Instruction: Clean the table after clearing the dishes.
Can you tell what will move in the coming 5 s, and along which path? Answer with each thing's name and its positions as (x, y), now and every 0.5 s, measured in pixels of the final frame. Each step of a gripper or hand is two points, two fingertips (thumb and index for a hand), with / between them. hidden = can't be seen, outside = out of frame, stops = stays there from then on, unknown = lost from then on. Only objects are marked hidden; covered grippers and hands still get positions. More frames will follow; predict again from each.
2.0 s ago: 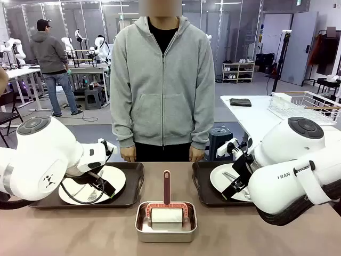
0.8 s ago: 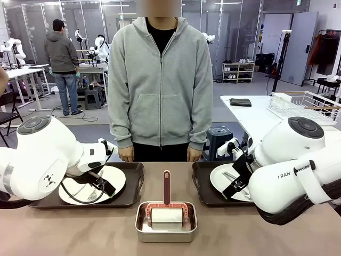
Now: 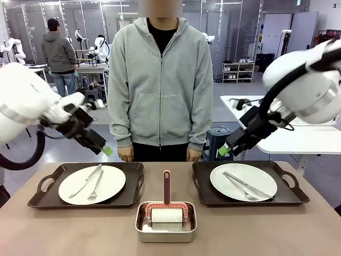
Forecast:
dark brown tray: (248, 183) (248, 183) (248, 183) (248, 183) (247, 182) (246, 181) (245, 179) (234, 165) (241, 134) (248, 121) (255, 116)
white plate: (244, 182) (244, 182) (244, 182) (244, 182) (243, 181) (242, 180) (241, 178) (233, 162) (241, 132) (247, 119) (255, 115)
silver knife: (248, 186) (248, 186) (248, 186) (248, 186) (248, 184) (247, 183) (246, 181) (237, 163) (244, 132) (249, 119) (256, 115)
silver fork: (240, 188) (240, 188) (240, 188) (240, 188) (240, 187) (240, 185) (239, 184) (235, 166) (244, 135) (251, 121) (258, 117)
hand on the left: (133, 159)/(131, 163) (133, 159)/(131, 163) (134, 159)/(132, 163) (132, 160)/(130, 164) (148, 162)/(145, 167) (169, 164)/(165, 170) (189, 166)/(185, 173) (191, 165)/(191, 169) (220, 144)/(214, 147) (241, 129)/(235, 132) (251, 123)/(247, 126)
hand on the right: (188, 158)/(190, 162) (188, 158)/(191, 162) (189, 158)/(191, 162) (186, 155)/(188, 159) (206, 155)/(210, 158) (231, 157)/(237, 159) (257, 159)/(265, 160) (236, 143)/(242, 143) (223, 120)/(228, 120) (226, 110)/(229, 111) outside
robot's left gripper: (111, 157)/(101, 154) (75, 134)/(75, 145) (10, 139)/(16, 155) outside outside stops
robot's right gripper: (234, 156)/(221, 156) (253, 144)/(250, 129) (312, 151)/(316, 130) outside outside outside outside outside outside outside (324, 155)/(327, 134)

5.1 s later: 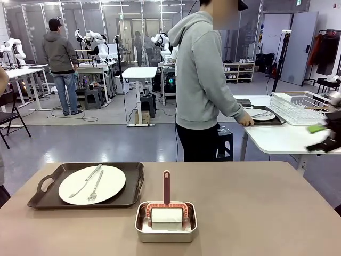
silver knife: (257, 115) (258, 115) (258, 115) (258, 115) (258, 115) (258, 114) (256, 100) hidden hidden hidden hidden
hand on the left: (253, 122)/(249, 125) (241, 129)/(237, 132) (259, 110)/(256, 114) (258, 115)/(254, 118) (257, 115)/(252, 118) (257, 115)/(253, 117) (255, 101)/(252, 104) outside outside outside outside
robot's right gripper: (310, 151)/(311, 132) (251, 150)/(247, 144) (220, 168)/(217, 173) (212, 170)/(209, 177) (214, 171)/(211, 178) (197, 170)/(196, 179) (182, 170)/(180, 180) (173, 173)/(172, 183) (169, 175)/(168, 185) (168, 176)/(167, 187) (168, 181)/(167, 187)

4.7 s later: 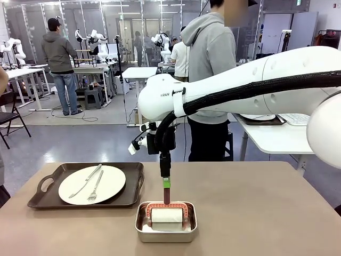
pink lint roller: (167, 204) (167, 204) (166, 203) (168, 190) (178, 172) (192, 160) (207, 161) (214, 161) (213, 164) (212, 171) (212, 179)
silver fork: (261, 116) (261, 116) (261, 116) (261, 116) (260, 108) (259, 98) hidden hidden hidden hidden hidden
hand on the left: outside outside outside (261, 116)/(257, 117) (260, 107)/(256, 109) (258, 95)/(255, 99) outside outside outside outside outside
robot's right gripper: (168, 179)/(167, 187) (168, 183)/(167, 187) (167, 184)/(166, 186) (167, 174)/(167, 177) (178, 147)/(175, 150) (202, 141)/(198, 143) (223, 143)/(217, 145) (222, 144)/(216, 146) (227, 151)/(222, 149) (227, 162)/(222, 159) (225, 169)/(220, 166)

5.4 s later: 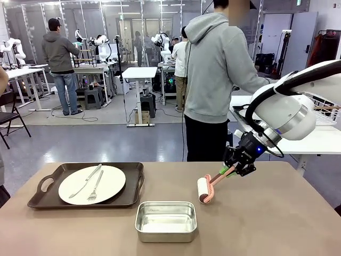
pink lint roller: (212, 185) (216, 186) (230, 187) (249, 188) (276, 190) (294, 186) (302, 175) (301, 164) stops
white plate: (257, 115) (257, 115) (257, 114) (257, 107) (255, 96) (255, 93) (258, 93) (257, 93) (255, 88) (273, 71) (305, 70)
dark gray cloth: (234, 88) hidden hidden (242, 105) (247, 94) (247, 89) (248, 89) (247, 89) (246, 89) (247, 92) (243, 85)
hand on the left: (282, 84)/(284, 87) (278, 89)/(279, 93) (270, 104)/(270, 109) (265, 105)/(265, 111) (262, 91)/(265, 96) (258, 88)/(261, 93) (258, 88)/(260, 94) (255, 87)/(257, 93) (255, 83)/(256, 88) (271, 70)/(273, 74) (305, 69)/(307, 73)
robot's right gripper: (226, 176)/(222, 173) (231, 179)/(227, 176) (244, 181)/(240, 177) (266, 183)/(262, 179) (294, 183)/(289, 180) (315, 182)/(309, 180) (320, 168)/(313, 166) (313, 148)/(307, 147) stops

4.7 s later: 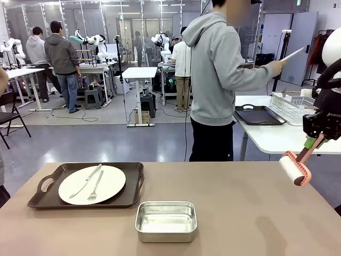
pink lint roller: (300, 162) (300, 162) (285, 148) (240, 142) (205, 143) (195, 152) (193, 155) (176, 174) (166, 189) (165, 195) (166, 198)
white plate: (288, 58) (316, 78) (318, 94) (317, 97) stops
dark gray cloth: hidden (243, 85) hidden hidden hidden (241, 102) stops
hand on the left: (284, 61)/(286, 63) (319, 74)/(321, 79) outside outside (269, 117)/(265, 123) (233, 126)/(230, 130) (217, 127)/(216, 130) (215, 123)/(217, 125) (182, 130)/(180, 133) (145, 142)/(143, 145) (137, 145)/(136, 149)
hand on the right: (246, 67)/(253, 65) outside outside outside outside outside outside outside (218, 126)/(219, 129) (198, 137)/(198, 140) (193, 144)/(193, 149)
robot's right gripper: (315, 148)/(308, 147) (315, 148)/(308, 147) (298, 133)/(292, 134) (239, 117)/(236, 121) (206, 123)/(204, 128) (194, 136)/(193, 141) (195, 135)/(194, 140) (178, 152)/(179, 156) (166, 168)/(166, 171) (165, 174)/(165, 177) (166, 178)/(166, 182)

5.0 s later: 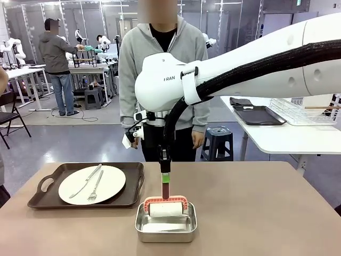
hand on the left: (137, 145)/(136, 149) (148, 152)/(146, 156) (147, 158)/(145, 162) (136, 158)/(133, 163) stops
hand on the right: (193, 144)/(193, 149) (198, 157)/(200, 161) (202, 158)/(205, 162) (194, 158)/(196, 162) (192, 158)/(194, 162) stops
robot's right gripper: (166, 178)/(166, 182) (166, 180)/(166, 184) (167, 183)/(166, 187) (165, 185)/(165, 189) (166, 185)/(165, 189) (167, 185)/(166, 193) (166, 175)/(165, 188) (167, 172)/(166, 185) stops

